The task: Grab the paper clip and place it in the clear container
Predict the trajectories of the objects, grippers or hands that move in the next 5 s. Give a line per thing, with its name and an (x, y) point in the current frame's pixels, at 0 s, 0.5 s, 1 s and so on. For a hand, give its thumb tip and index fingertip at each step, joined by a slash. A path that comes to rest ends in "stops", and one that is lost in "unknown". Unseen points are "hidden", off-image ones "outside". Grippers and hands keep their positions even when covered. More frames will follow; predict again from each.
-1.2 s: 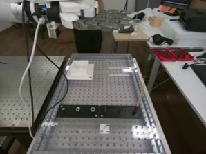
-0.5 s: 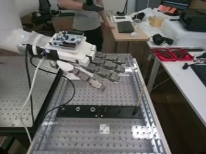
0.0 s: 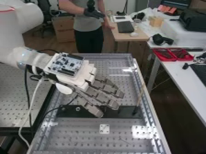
five-fingered robot hand: (105, 86)/(118, 89) (103, 101)/(113, 103) (106, 113)/(113, 114) (107, 119)/(114, 120) (108, 121)/(114, 122) (108, 124)/(114, 124) (106, 125)/(113, 126) (105, 126)/(111, 127) (104, 127)/(110, 127) stops
human hand, in black glove on the left: (100, 13)/(105, 16) (102, 18)/(107, 20) (104, 22)/(109, 25) (105, 24)/(111, 27) (105, 26)/(111, 29) (106, 28)/(111, 30) (106, 29)/(110, 31) stops

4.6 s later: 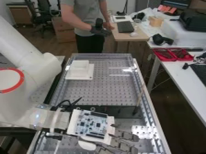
five-fingered robot hand: (104, 127)/(108, 128) (105, 126)/(109, 127) (107, 107)/(111, 107) (109, 88)/(113, 88) (112, 68)/(116, 67) (117, 47)/(120, 46) (121, 51)/(125, 50) (122, 59)/(127, 58) (123, 67)/(129, 65) (119, 60)/(128, 57) (116, 53)/(127, 49)
human hand, in black glove on the left: (106, 30)/(110, 32) (107, 30)/(111, 32) (106, 23)/(110, 24) (105, 15)/(109, 16) (105, 9)/(109, 9) (108, 8)/(112, 8) (110, 12)/(114, 12) (110, 14)/(114, 15) (110, 17)/(114, 18) (108, 11)/(112, 12) (105, 5)/(110, 7)
human hand, bare on the right: (108, 28)/(115, 28) (108, 28)/(115, 28) (107, 28)/(115, 28) (107, 28)/(115, 28) (107, 28)/(115, 28) (107, 28)/(115, 28) (107, 28)/(115, 28) (107, 28)/(115, 28) (107, 28)/(115, 28) (112, 28)/(119, 27) (117, 28)/(124, 26)

